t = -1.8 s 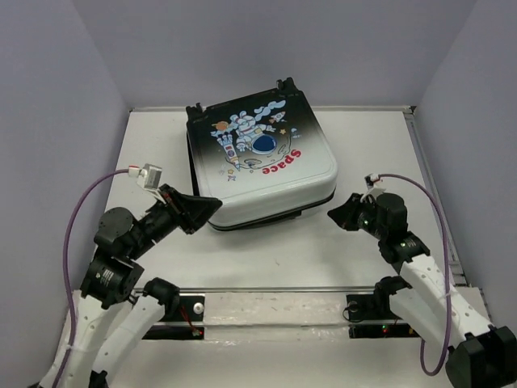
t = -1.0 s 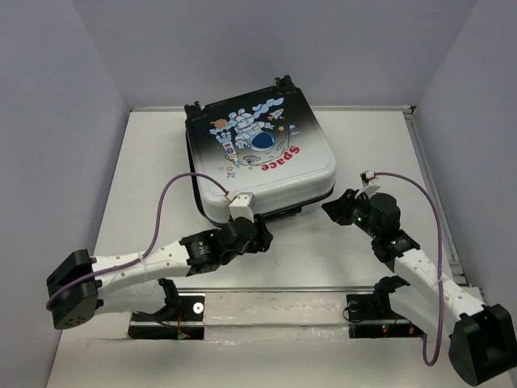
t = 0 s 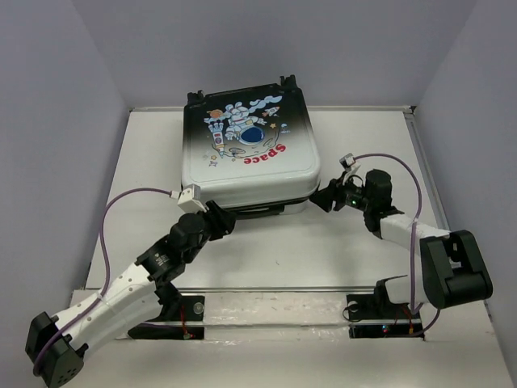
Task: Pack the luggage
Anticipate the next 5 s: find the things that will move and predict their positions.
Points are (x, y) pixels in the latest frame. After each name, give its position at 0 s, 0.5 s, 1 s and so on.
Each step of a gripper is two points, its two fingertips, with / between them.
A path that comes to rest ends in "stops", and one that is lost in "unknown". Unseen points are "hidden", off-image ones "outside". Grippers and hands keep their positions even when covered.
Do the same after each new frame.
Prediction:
space-themed suitcase: (250, 151) (249, 150) (247, 148) (240, 151) stops
robot's left gripper: (224, 217)/(236, 214) (230, 218)/(241, 215) (239, 215)/(250, 214) (258, 201)/(268, 201) (261, 195)/(271, 194) (254, 202)/(264, 201) (253, 204)/(263, 204) (255, 203)/(265, 203) (259, 203)/(270, 203) (215, 174)/(239, 170) (150, 154)/(172, 141)
robot's right gripper: (310, 197)/(317, 192) (307, 194)/(310, 191) (308, 191)/(308, 191) (302, 211)/(302, 211) (292, 225)/(295, 224) (298, 206)/(308, 200) (293, 198)/(296, 195) (295, 204)/(295, 204) (271, 215)/(272, 215) (259, 218)/(259, 218) (261, 218)/(261, 218)

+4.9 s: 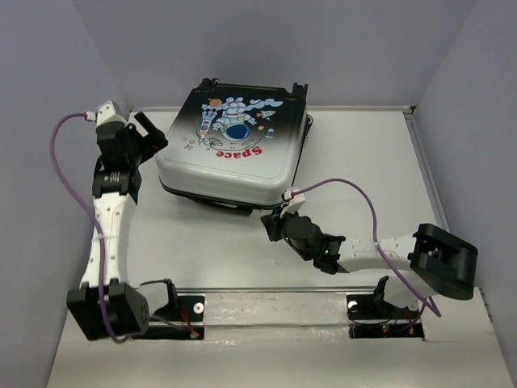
space-themed suitcase: (234, 148) (256, 151) (279, 165) (279, 172) (279, 172) (275, 169) (260, 165) stops
robot's left gripper: (139, 148)/(162, 133) (184, 151)/(205, 143) (203, 186)/(222, 183) (202, 198)/(223, 195) (203, 199)/(223, 197) (233, 219)/(253, 221) (261, 194)/(283, 200) (162, 146)/(183, 133) (165, 158)/(176, 140) (176, 150)/(181, 136) (166, 122)/(171, 107)
robot's right gripper: (260, 218)/(260, 218) (256, 219)/(256, 218) (209, 229)/(209, 229) (227, 256)/(246, 237) (332, 142)/(361, 148) (300, 120)/(322, 120) (277, 102)/(296, 102) (290, 163)/(300, 152) (273, 235)/(285, 218) (274, 240)/(285, 222) (277, 248)/(290, 232)

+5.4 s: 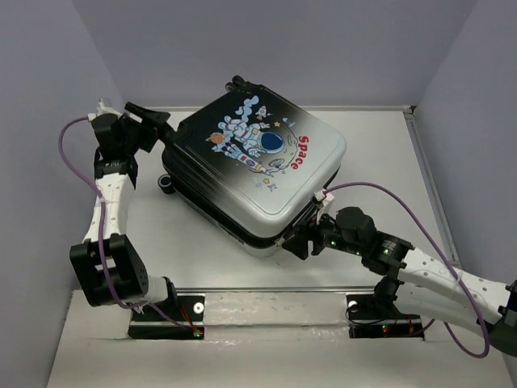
robot's left gripper: (162, 129)/(169, 113) (161, 155)/(169, 140) (156, 157)/(166, 138) (160, 182)/(172, 168) (199, 208)/(202, 206) (212, 216)/(214, 214) (219, 218)/(220, 217) (223, 220)/(224, 219) (228, 226)/(229, 225) (238, 235)/(238, 234) (263, 234)/(265, 234)
robot's right gripper: (282, 244)/(293, 234) (281, 253)/(294, 244) (273, 252)/(289, 239) (269, 252)/(278, 242) (265, 248)/(278, 238) (267, 241)/(270, 239) (268, 242)/(271, 240) (271, 237)/(273, 236) (269, 232)/(270, 231) (269, 238)/(269, 238) (263, 240)/(263, 240)

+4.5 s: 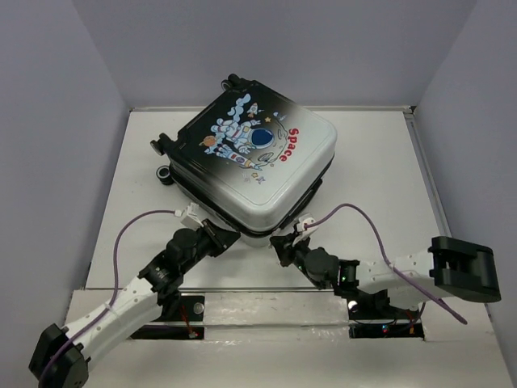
space-themed suitcase: (250, 158) (258, 157) (263, 158) (264, 159) (265, 160) (267, 162) (261, 170) (287, 170) (314, 163) (310, 165) (309, 165)
robot's left gripper: (238, 235)/(238, 234) (263, 234)/(264, 234) (176, 164)/(198, 154) (176, 148)/(191, 132) (180, 145)/(193, 129) (185, 144)/(190, 135) (168, 173)/(173, 164) (199, 201)/(204, 194) (287, 225)/(287, 225) (222, 177)/(235, 175) (223, 191)/(245, 194)
robot's right gripper: (269, 238)/(269, 238) (263, 240)/(263, 240) (262, 247)/(262, 247) (261, 249)/(261, 249) (261, 251)/(261, 251) (259, 250)/(259, 250) (236, 247)/(236, 247) (247, 240)/(247, 240) (283, 228)/(283, 228) (278, 233)/(278, 233) (282, 246)/(282, 246)

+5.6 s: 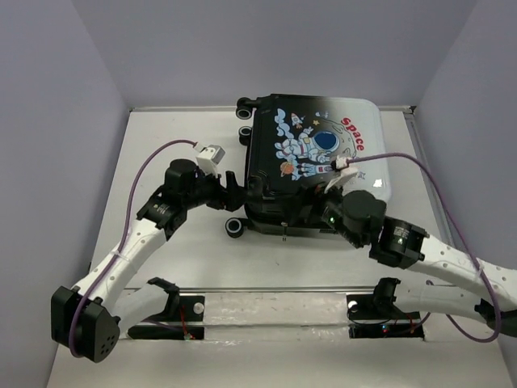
space-themed suitcase: (315, 164) (314, 161) (306, 155) (273, 153) (263, 153) stops
robot's left gripper: (231, 193)/(250, 198) (242, 197)/(252, 201) (249, 203)/(259, 207) (270, 247)/(272, 248) (262, 229)/(278, 237) (252, 218)/(272, 227) (262, 220)/(278, 226) (261, 216)/(278, 221) (260, 216)/(277, 220) stops
robot's right gripper: (278, 195)/(303, 188) (379, 150)/(408, 163) (358, 133)/(384, 138) (304, 110)/(326, 108) (301, 141)/(316, 135) (308, 221)/(317, 218) (307, 216)/(319, 213) (301, 216)/(315, 210) (298, 213)/(306, 207) (294, 210)/(298, 205) (296, 208)/(296, 208)

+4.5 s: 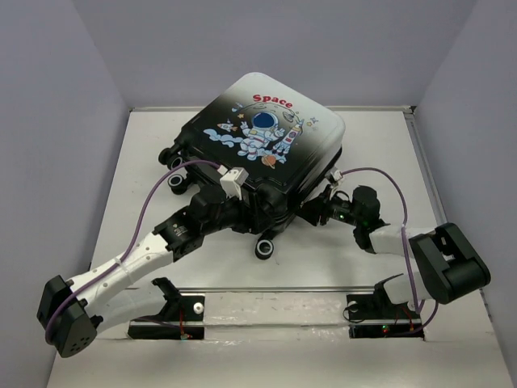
space-themed suitcase: (258, 153) (262, 153) (269, 151) (278, 148) (277, 150) (277, 151) (277, 151) (278, 152) (286, 158) (296, 168) (284, 178)
robot's left gripper: (257, 216)/(274, 220) (258, 215)/(274, 218) (278, 213)/(294, 213) (290, 208)/(309, 206) (225, 143)/(251, 145) (173, 187)/(201, 184) (178, 164)/(206, 164) (195, 159)/(204, 161) (200, 169)/(210, 170) (223, 189)/(232, 190) (208, 204)/(217, 204)
robot's right gripper: (294, 210)/(298, 205) (296, 208)/(296, 208) (279, 230)/(279, 230) (271, 212)/(271, 212) (274, 226)/(274, 226) (276, 230)/(276, 230) (275, 230)/(275, 230) (276, 230)/(276, 230) (275, 229)/(275, 229) (239, 220)/(239, 220) (208, 230)/(208, 230)

